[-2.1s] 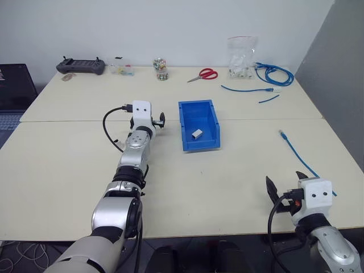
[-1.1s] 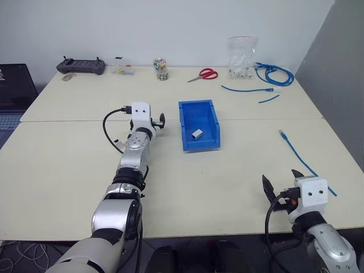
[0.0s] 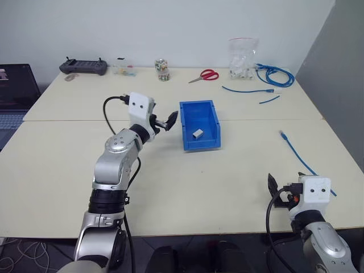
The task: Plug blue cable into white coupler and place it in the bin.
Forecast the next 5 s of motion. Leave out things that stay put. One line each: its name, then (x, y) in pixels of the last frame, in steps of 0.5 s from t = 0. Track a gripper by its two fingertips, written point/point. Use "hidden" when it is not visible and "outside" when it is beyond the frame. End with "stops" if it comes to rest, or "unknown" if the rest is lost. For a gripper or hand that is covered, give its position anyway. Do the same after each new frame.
blue network cable: (305, 165) (305, 165) (305, 165) (302, 163) (300, 162) (295, 160) (287, 161) (257, 176) (230, 178) stops
left gripper: (155, 103)/(178, 111) (164, 133)/(186, 140) (205, 130)/(218, 151) (212, 131)/(220, 155) (209, 132)/(218, 155) (208, 132)/(217, 155) (198, 146)/(205, 171) (147, 188)/(162, 214) (133, 196)/(157, 209) (140, 181)/(163, 195) (157, 166)/(170, 184)
right gripper: (269, 173)/(297, 172) (275, 169)/(303, 172) (292, 158)/(316, 158) (284, 146)/(307, 139) (279, 146)/(295, 142) (278, 144)/(282, 142) (269, 148)/(271, 147) (237, 175)/(238, 173) (208, 176)/(209, 175) (204, 180)/(204, 170) (212, 187)/(219, 164)

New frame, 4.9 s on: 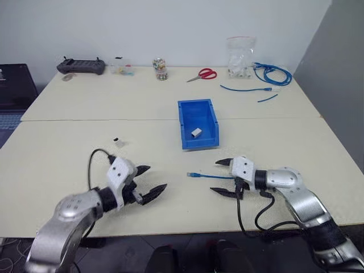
blue network cable: (230, 178) (230, 178) (230, 178) (229, 180) (234, 177) (243, 166) (251, 154) (250, 155) (249, 153) stops
left gripper: (151, 167)/(167, 184) (181, 164)/(181, 187) (192, 165)/(189, 188) (191, 173)/(189, 183) (193, 175)/(192, 179) (198, 173)/(198, 176) (204, 170)/(204, 172) (203, 174)/(203, 176) (202, 174)/(203, 178) (202, 173)/(203, 178) (203, 170)/(206, 175)
right gripper: (210, 188)/(215, 163) (222, 186)/(233, 167) (229, 202)/(243, 181) (231, 202)/(245, 180) (227, 199)/(240, 179) (217, 185)/(226, 173) (207, 172)/(212, 167) stops

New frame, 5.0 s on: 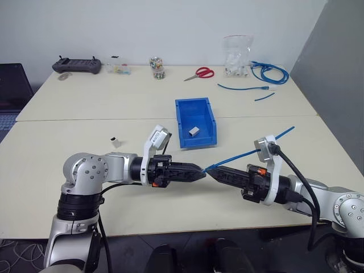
blue network cable: (248, 153) (247, 152) (245, 152) (245, 153) (245, 154) (244, 149) (243, 145) (242, 142) (247, 141) (247, 139) (243, 135)
left gripper: (203, 170)/(206, 175) (205, 172)/(206, 175) (206, 172)/(207, 175) (206, 173)/(208, 175) (207, 173)/(209, 176) (171, 164)/(183, 165) (134, 154)/(157, 153) (104, 144)/(134, 140) (111, 145)/(132, 138) (133, 150)/(143, 148) (170, 167)/(178, 172)
right gripper: (206, 172)/(210, 168) (207, 171)/(210, 168) (205, 168)/(208, 165) (204, 169)/(206, 166) (203, 169)/(204, 167) (203, 165)/(204, 163) (202, 161)/(203, 159) (202, 158)/(203, 156) (205, 157)/(206, 155) (205, 160)/(206, 157) (201, 167)/(202, 163)

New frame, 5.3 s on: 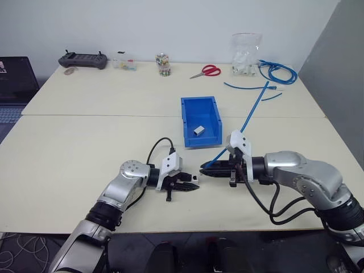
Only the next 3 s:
blue network cable: (240, 133) (231, 138) (225, 140) (219, 141) (215, 142) (226, 144) (246, 78)
white coupler: (195, 180) (196, 181) (196, 181) (195, 182) (195, 183) (197, 180) (196, 117)
left gripper: (192, 177)/(200, 187) (194, 177)/(200, 188) (194, 178)/(201, 188) (193, 178)/(200, 189) (193, 179)/(199, 190) (207, 171)/(210, 187) (175, 131)/(192, 150)
right gripper: (199, 171)/(200, 166) (196, 176)/(197, 171) (194, 178)/(195, 173) (192, 180)/(193, 175) (191, 181)/(192, 176) (195, 178)/(197, 173) (198, 110)/(200, 107)

